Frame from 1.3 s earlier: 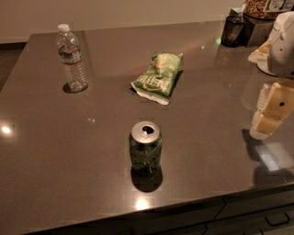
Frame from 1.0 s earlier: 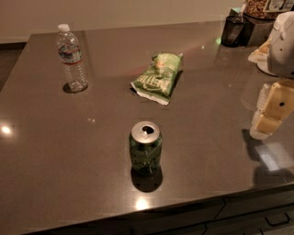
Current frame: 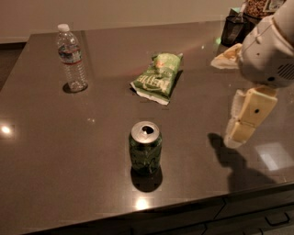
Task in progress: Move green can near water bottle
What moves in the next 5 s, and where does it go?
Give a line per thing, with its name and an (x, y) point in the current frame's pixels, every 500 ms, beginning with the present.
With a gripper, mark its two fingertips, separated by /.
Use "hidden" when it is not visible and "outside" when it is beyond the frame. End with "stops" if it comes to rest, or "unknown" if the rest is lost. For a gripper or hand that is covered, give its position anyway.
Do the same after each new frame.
green soda can: (146, 148) (146, 148) (146, 148) (146, 148) (146, 148) (145, 145) (145, 133) (143, 129) (136, 120) (115, 106) (103, 96)
robot gripper: (231, 144)/(212, 64) (199, 156)/(176, 76) (175, 168)/(152, 89) (159, 178)/(137, 101) (145, 177)/(130, 118) (137, 162)/(128, 127) (136, 144)/(129, 117) (132, 140)/(127, 113) (124, 132)/(120, 105) (103, 114)/(100, 90) (91, 101)/(89, 80)

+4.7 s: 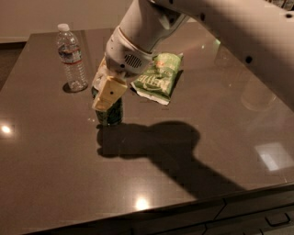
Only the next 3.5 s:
green soda can: (107, 101) (101, 93) (94, 85) (94, 81) stops
robot gripper: (96, 108)/(93, 85) (89, 98)/(87, 77) (82, 88)/(81, 68) (82, 84)/(82, 65) (83, 81)/(84, 63) (82, 81)/(84, 62) (78, 85)/(85, 56) (76, 90)/(86, 51)

